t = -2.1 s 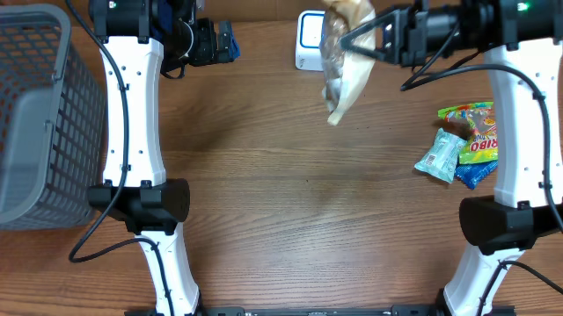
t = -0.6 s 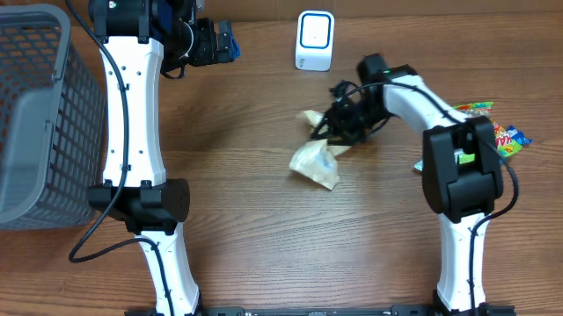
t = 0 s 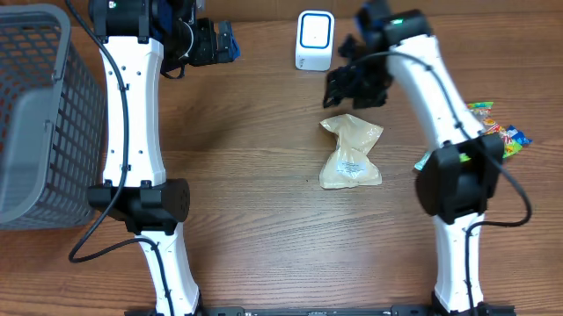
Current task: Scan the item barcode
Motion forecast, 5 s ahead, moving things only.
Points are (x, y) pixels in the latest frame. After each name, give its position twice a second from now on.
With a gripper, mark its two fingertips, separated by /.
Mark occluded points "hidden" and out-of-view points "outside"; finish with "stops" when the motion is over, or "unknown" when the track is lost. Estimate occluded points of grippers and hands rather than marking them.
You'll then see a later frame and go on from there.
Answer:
beige and brown snack pouch: (351, 153) (351, 153) (353, 153) (334, 151) (310, 143) (316, 130) (326, 149) (326, 149) (326, 149) (326, 149) (308, 155)
robot's right gripper: (323, 111)/(351, 110) (316, 153)/(341, 144) (332, 169)/(345, 166) (332, 161)/(332, 161) (307, 149)/(307, 149) (328, 138)/(328, 138) (362, 145)/(362, 145) (339, 128)/(357, 127) (316, 143)/(335, 133) (313, 164)/(328, 153) (325, 170)/(325, 170)

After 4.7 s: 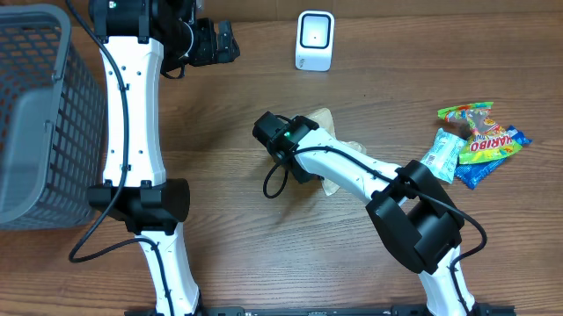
beige and brown snack pouch: (326, 149) (296, 158) (275, 131) (300, 140) (301, 147) (300, 147) (295, 152) (290, 158) (302, 152) (320, 137) (304, 149)
robot's right gripper: (322, 160)/(324, 159) (297, 168)/(297, 168) (286, 133)/(286, 133) (313, 141)/(313, 141) (320, 142)/(347, 156) (329, 110)/(361, 118) (313, 119)/(338, 120) (305, 137)/(310, 137) (329, 133)/(329, 133) (334, 117)/(356, 129) (310, 131)/(321, 133)

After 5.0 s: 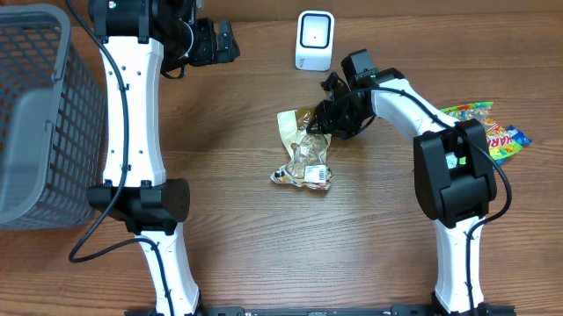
beige and brown snack pouch: (304, 149) (318, 147) (313, 109) (309, 72) (304, 35) hidden (286, 3) (277, 5) (281, 16) (287, 42) (300, 64)
robot's right gripper: (310, 131)/(321, 133) (324, 128)/(326, 129) (339, 87)/(340, 89) (320, 51)/(322, 52) outside outside outside (269, 2)/(270, 1) (306, 14)/(307, 13) (283, 48)/(283, 46) (296, 38)/(296, 36)

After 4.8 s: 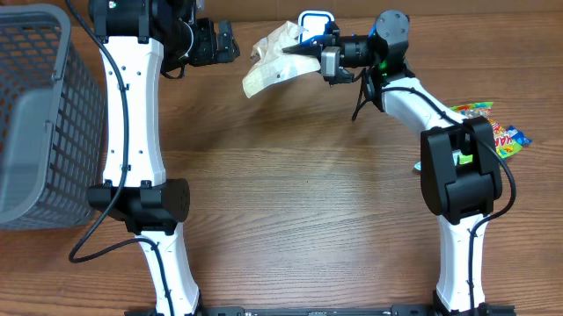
beige and brown snack pouch: (280, 60) (330, 72) (380, 83) (479, 151) (530, 211) stops
robot's left gripper: (191, 61)/(235, 52) (191, 60)/(235, 52) (191, 61)/(235, 52) (191, 61)/(235, 52) (191, 61)/(235, 52) (191, 61)/(235, 52) (191, 61)/(235, 52) (191, 61)/(235, 52) (191, 61)/(235, 52) (191, 61)/(235, 52) (198, 12)/(248, 13)
robot's right gripper: (286, 55)/(286, 53) (310, 34)/(310, 33) (388, 58)/(389, 57) (484, 113)/(518, 118) (486, 78)/(543, 90) (498, 114)/outside (492, 115)/(560, 122) (432, 167)/(484, 166) (417, 178)/(465, 175) stops

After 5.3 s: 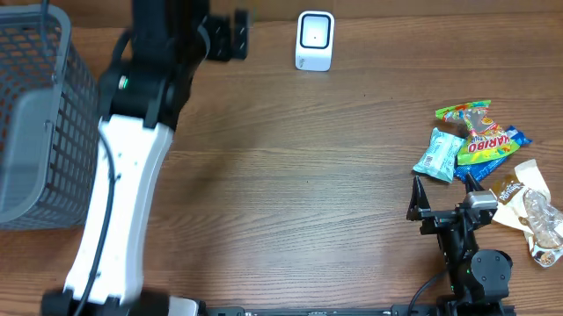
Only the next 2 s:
robot's left gripper: (182, 15)/(237, 19) (150, 135)/(202, 134) (148, 178)/(197, 172) (152, 188)/(200, 183) (152, 188)/(200, 183)

